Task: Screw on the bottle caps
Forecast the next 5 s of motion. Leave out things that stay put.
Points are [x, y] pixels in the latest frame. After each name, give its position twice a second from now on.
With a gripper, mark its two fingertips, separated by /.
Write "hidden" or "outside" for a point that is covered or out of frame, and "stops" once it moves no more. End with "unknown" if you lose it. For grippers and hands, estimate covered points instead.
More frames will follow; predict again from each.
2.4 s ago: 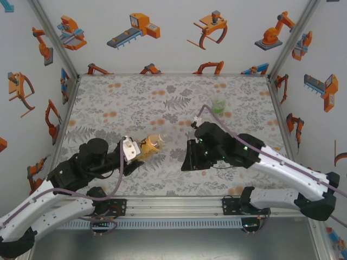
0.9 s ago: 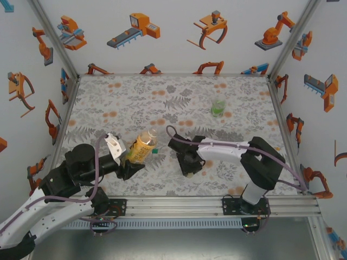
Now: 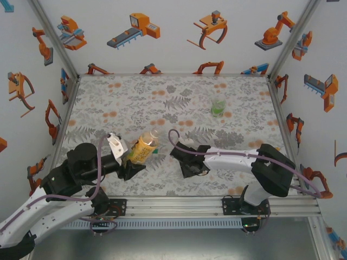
yellow-label plastic bottle: [143, 147] [146, 148] [150, 156] [157, 168] [157, 172] [156, 171] [158, 172] [159, 177] [159, 179] stops
pale yellow bottle cap: hidden hidden [186, 158] [185, 160] [181, 166] [178, 167] [179, 168] [179, 173] [179, 174] hidden hidden
robot's left gripper: [141, 148]/[146, 160] [141, 148]/[146, 160] [147, 157]/[151, 169] [152, 165]/[152, 179] [152, 169]/[152, 182] [152, 167]/[152, 180] [154, 170]/[153, 183] [155, 176]/[154, 189] [156, 179]/[154, 191] [157, 182]/[154, 194] [153, 179]/[152, 191]
robot's right gripper: [184, 167]/[191, 165] [185, 166]/[191, 164] [181, 152]/[186, 149] [181, 159]/[182, 151] [178, 167]/[177, 158] [177, 168]/[176, 159] [176, 170]/[175, 161] [176, 178]/[175, 168] [177, 182]/[174, 172] [177, 185]/[174, 176] [174, 185]/[172, 175]

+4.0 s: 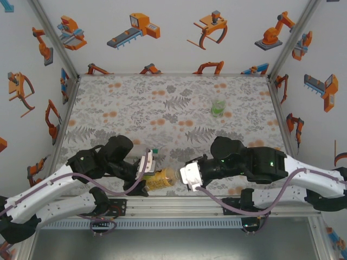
yellow-label plastic bottle: [159, 179] [158, 180] [157, 180] [154, 176] [150, 171] [151, 168] [156, 163] [158, 161] [159, 161] [159, 163] [158, 166]
pale yellow bottle cap: [179, 174] hidden hidden hidden [169, 168] [170, 164] [174, 156] [174, 154] [175, 154] [176, 156] [176, 159]
robot's left gripper: [156, 179]/[154, 191] [157, 182]/[154, 194] [154, 179]/[152, 191] [153, 171]/[152, 184] [148, 168]/[148, 181] [148, 165]/[149, 178] [155, 163]/[157, 175] [158, 162]/[160, 174] [160, 161]/[161, 173] [159, 164]/[160, 176] [158, 167]/[159, 179]
robot's right gripper: [177, 181]/[175, 172] [177, 185]/[175, 176] [174, 185]/[172, 176] [173, 167]/[176, 160] [169, 156]/[172, 157] [169, 153]/[173, 157] [176, 144]/[180, 147] [175, 140]/[181, 143] [175, 140]/[184, 143] [182, 141]/[190, 137] [181, 161]/[180, 144]

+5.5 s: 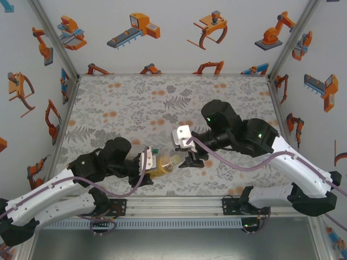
yellow-label plastic bottle: [158, 166] [158, 166] [157, 166] [157, 166] [156, 168] [156, 168] [156, 168] [155, 169] [154, 172] [154, 172] [156, 170]
pale yellow bottle cap: [176, 159] [175, 160] [175, 159] [175, 159] [174, 158] [173, 159] [173, 161] [173, 163] [172, 166] [172, 166] [173, 163]
robot's left gripper: [158, 167]/[158, 179] [157, 167]/[158, 179] [157, 167]/[158, 179] [157, 167]/[157, 180] [157, 169]/[157, 181] [156, 169]/[156, 181] [157, 168]/[157, 181] [157, 169]/[157, 181] stops
robot's right gripper: [173, 165]/[170, 150] [171, 165]/[168, 152] [170, 163]/[167, 153] [173, 163]/[171, 154] [171, 161]/[170, 152] [169, 162]/[167, 152] [172, 162]/[170, 153] [169, 164]/[167, 155] [168, 168]/[166, 159] [170, 171]/[167, 162] [170, 168]/[168, 159]

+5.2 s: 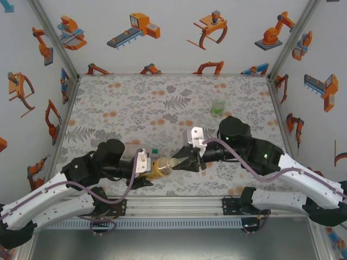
yellow-label plastic bottle: [156, 169] [155, 162] [154, 159] [156, 159] [157, 161] [157, 164] [157, 166] [158, 167] [158, 167] [157, 165] [156, 163]
pale yellow bottle cap: [173, 162] [172, 154] [171, 151] [171, 151] [171, 153] [172, 157] [174, 160] [175, 160] [176, 160] [174, 158] [173, 156]
robot's left gripper: [157, 168]/[157, 181] [155, 159]/[157, 171] [152, 158]/[155, 170] [156, 158]/[158, 170] [157, 159]/[159, 171] [158, 164]/[159, 177] [159, 166]/[159, 179] [160, 167]/[160, 179] [160, 167]/[160, 179] [159, 165]/[159, 177] [155, 163]/[157, 175]
robot's right gripper: [170, 164]/[170, 155] [171, 141]/[175, 139] [173, 139]/[179, 142] [173, 139]/[182, 143] [174, 135]/[187, 134] [185, 162]/[186, 142] [172, 167]/[169, 153] [171, 167]/[168, 154] [170, 164]/[168, 158] [170, 153]/[172, 147] [174, 142]/[179, 144]

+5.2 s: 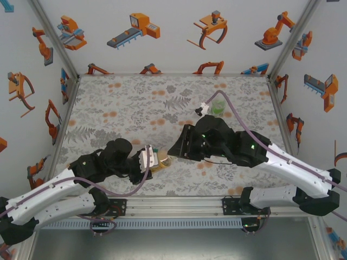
robot's left gripper: [156, 162]/[158, 174] [160, 163]/[161, 175] [161, 167]/[161, 180] [161, 168]/[160, 181] [158, 166]/[159, 178] [151, 164]/[153, 175] [158, 161]/[159, 174] [161, 166]/[160, 179] [161, 168]/[160, 181] [161, 169]/[159, 182] [158, 163]/[159, 176]
robot's right gripper: [173, 141]/[180, 143] [180, 141]/[191, 131] [169, 167]/[166, 147] [167, 165]/[165, 156] [165, 156]/[166, 148] [167, 143]/[173, 145] [164, 139]/[175, 138] [169, 155]/[172, 137] [168, 167]/[165, 152] [164, 164]/[161, 154] [165, 150]/[167, 142]

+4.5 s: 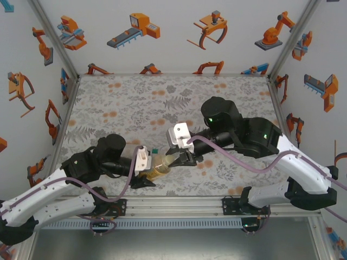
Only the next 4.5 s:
yellow-label plastic bottle: [156, 167] [155, 163] [155, 156] [159, 159] [163, 165] [165, 169] [164, 169] [163, 169] [159, 165] [162, 162]
pale yellow bottle cap: [169, 160] [170, 155] [172, 147] [177, 150] [181, 158] [183, 162] [182, 162] [182, 161] [176, 157] [178, 153]
robot's left gripper: [161, 169]/[159, 182] [158, 164]/[159, 176] [153, 156]/[157, 167] [158, 155]/[161, 167] [164, 167]/[163, 179] [165, 171]/[163, 183] [166, 171]/[163, 184] [163, 170]/[162, 182] [156, 168]/[158, 179] [162, 163]/[163, 175]
robot's right gripper: [164, 164]/[161, 154] [164, 152]/[166, 144] [174, 132]/[180, 134] [175, 131]/[187, 132] [181, 156]/[185, 137] [182, 167]/[179, 151] [180, 166]/[178, 155] [177, 159]/[179, 151] [176, 145]/[181, 147] [179, 139]/[189, 143]

